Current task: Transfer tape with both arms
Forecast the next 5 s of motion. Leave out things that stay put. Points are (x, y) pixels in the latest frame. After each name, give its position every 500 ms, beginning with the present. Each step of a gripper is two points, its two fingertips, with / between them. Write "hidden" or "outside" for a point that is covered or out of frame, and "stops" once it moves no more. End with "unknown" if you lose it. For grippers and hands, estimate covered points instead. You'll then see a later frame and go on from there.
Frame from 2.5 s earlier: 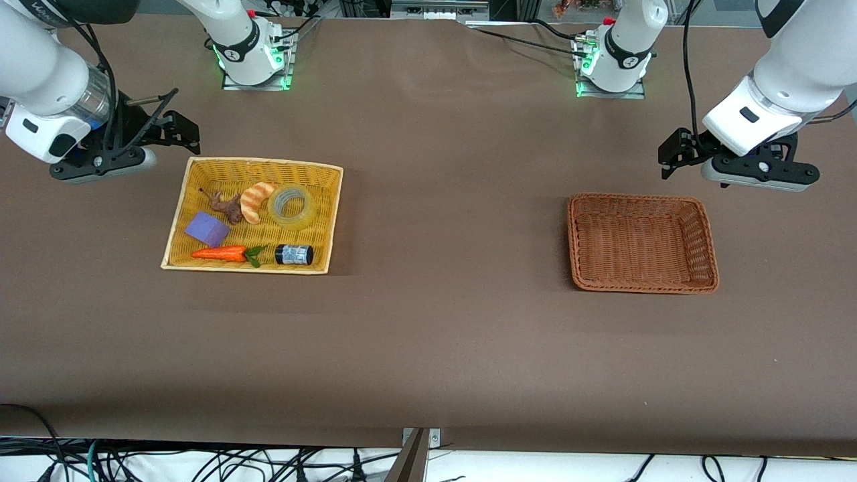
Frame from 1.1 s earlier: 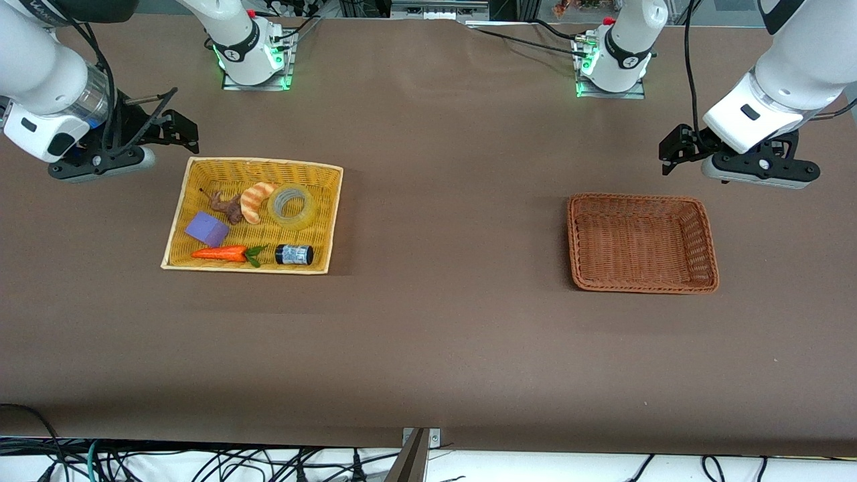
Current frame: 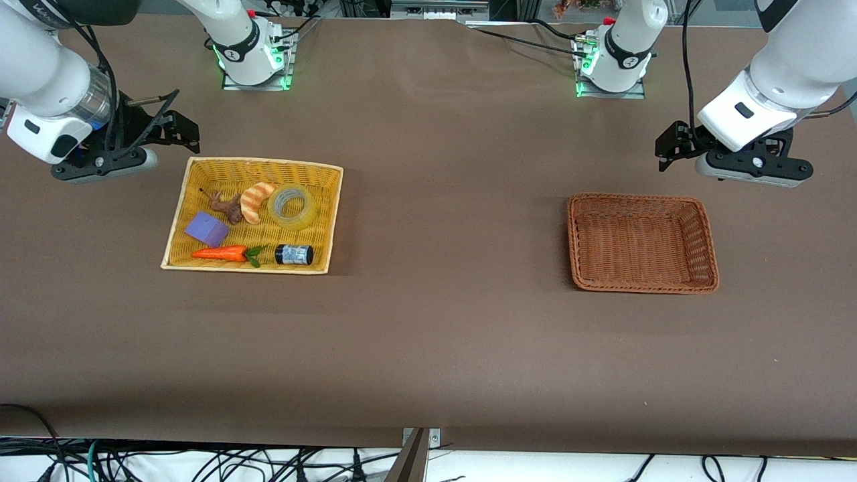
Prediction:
yellow tape roll: (291, 206) (291, 206) (291, 206) (291, 206) (291, 206) (291, 206) (308, 201) (327, 196) (417, 184) (455, 193) (467, 197)
robot's right gripper: (147, 159)/(196, 149) (150, 161)/(198, 152) (165, 178)/(211, 169) (202, 204)/(242, 195) (239, 204)/(274, 197) (255, 211)/(282, 205) (273, 207)/(281, 206) (277, 199)/(286, 197) (393, 181)/(401, 181) (445, 186)/(452, 188) (445, 190)/(460, 192)

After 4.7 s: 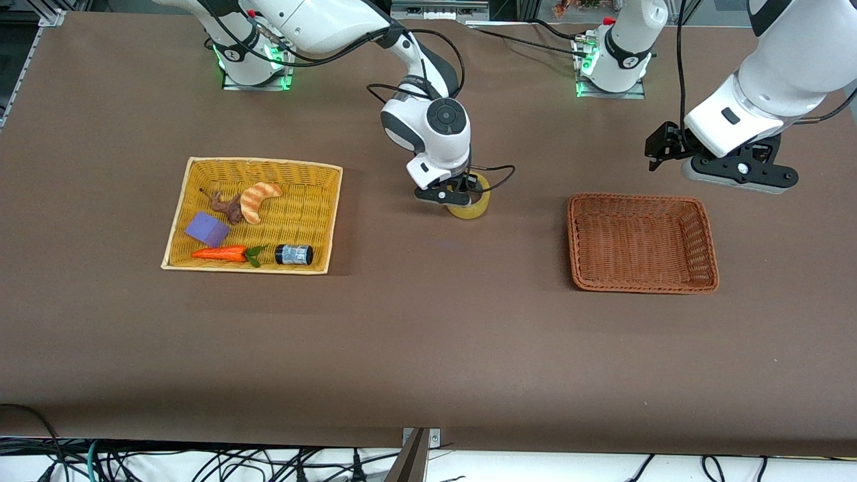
yellow tape roll: (467, 195) (467, 197) (467, 197) (467, 197) (467, 197) (467, 197) (467, 197) (467, 197) (468, 197) (483, 199) (539, 205)
robot's left gripper: (653, 165)/(708, 175) (653, 164)/(707, 174) (652, 164)/(707, 174) (652, 164)/(706, 174) (651, 164)/(705, 175) (573, 164)/(619, 181) (492, 194)/(525, 214) (464, 184)/(492, 204) (469, 191)/(493, 207) (484, 204)/(491, 207) (562, 210)/(571, 213)
robot's right gripper: (446, 189)/(454, 190) (438, 193)/(462, 197) (345, 199)/(388, 200) (220, 175)/(267, 167) (168, 177)/(215, 164) (171, 175)/(218, 162) (171, 175)/(218, 162) (148, 176)/(197, 165) stops

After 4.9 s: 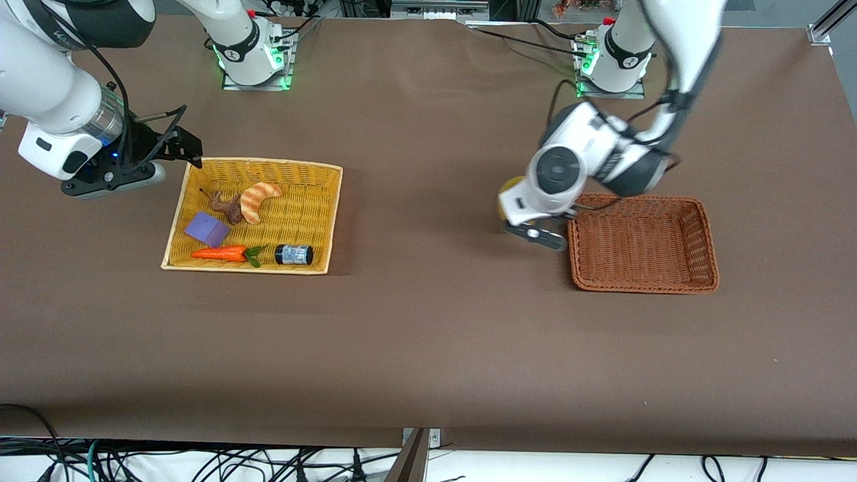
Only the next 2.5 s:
yellow tape roll: (521, 201) (612, 222) (609, 227) stops
robot's left gripper: (538, 208)/(547, 211) (629, 230)/(637, 234) (628, 224)/(659, 238) (681, 188)/(736, 206) (691, 185)/(746, 202) (692, 185)/(744, 199)

